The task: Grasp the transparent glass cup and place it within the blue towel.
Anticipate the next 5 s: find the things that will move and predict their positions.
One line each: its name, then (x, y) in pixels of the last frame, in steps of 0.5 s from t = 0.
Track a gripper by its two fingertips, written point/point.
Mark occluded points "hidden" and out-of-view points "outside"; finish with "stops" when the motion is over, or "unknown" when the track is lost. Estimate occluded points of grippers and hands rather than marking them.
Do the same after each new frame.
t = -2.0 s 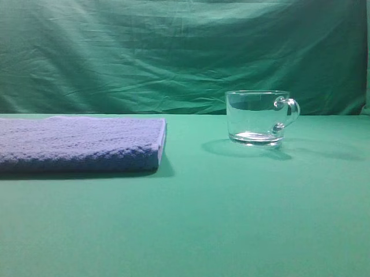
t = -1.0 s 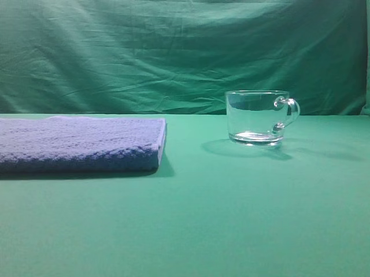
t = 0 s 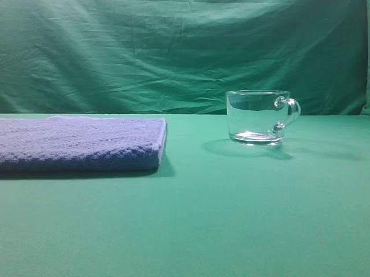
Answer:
transparent glass cup: (260, 118) (260, 118) (260, 118) (260, 118) (260, 118) (260, 118) (247, 117) (224, 105) (208, 79) (115, 25) (36, 77)
black robot gripper: outside outside outside outside outside outside (268, 135)/(292, 134) (255, 120)/(264, 119) (236, 81)/(245, 81) (142, 24)/(153, 24) (59, 84)/(70, 83)

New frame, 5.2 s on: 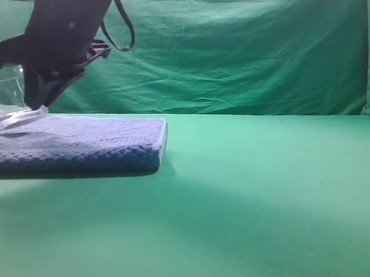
transparent glass cup: (13, 99) (9, 110) stops
black robot gripper: (34, 109)/(45, 107) (29, 134)/(60, 123) (45, 89)/(82, 78) outside outside outside outside outside outside outside outside

